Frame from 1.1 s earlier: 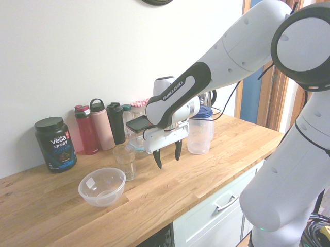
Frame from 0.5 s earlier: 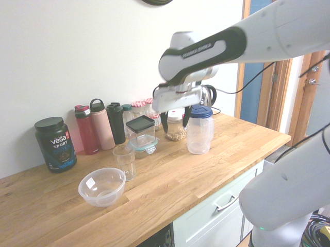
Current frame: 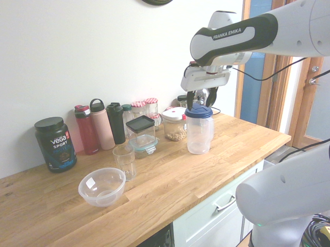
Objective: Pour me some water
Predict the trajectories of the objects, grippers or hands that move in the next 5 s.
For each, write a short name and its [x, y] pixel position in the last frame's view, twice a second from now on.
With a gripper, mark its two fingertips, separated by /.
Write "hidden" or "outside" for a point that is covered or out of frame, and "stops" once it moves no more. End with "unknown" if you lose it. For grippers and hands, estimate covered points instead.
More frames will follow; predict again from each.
clear pitcher with blue lid: [200, 130] [200, 130] [200, 130] [200, 130] [200, 130] [185, 126] [170, 123] [158, 121] [157, 125] [153, 130] [153, 123]
robot gripper: [189, 111]/[209, 108] [200, 119]/[217, 116] [200, 128]/[215, 124] [204, 128]/[214, 125] [206, 130]/[213, 126] [191, 121]/[196, 117] [176, 112]/[178, 109] [162, 105]/[163, 103] [155, 111]/[156, 108] [149, 114]/[150, 112] [152, 106]/[154, 104]

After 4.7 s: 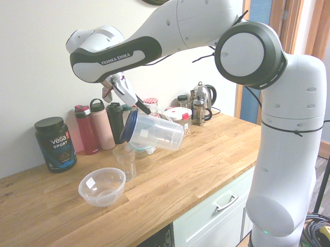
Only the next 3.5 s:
clear pitcher with blue lid: [153, 131] [154, 120] [174, 120] [193, 121] [201, 121] [202, 122] [202, 124] [202, 127]
robot gripper: [148, 114]/[150, 112] [153, 102]/[155, 100] [181, 104]/[183, 102] [203, 108]/[207, 105] [212, 113]/[217, 110] [213, 118]/[219, 114] [213, 124]/[219, 120] [213, 129]/[219, 126]

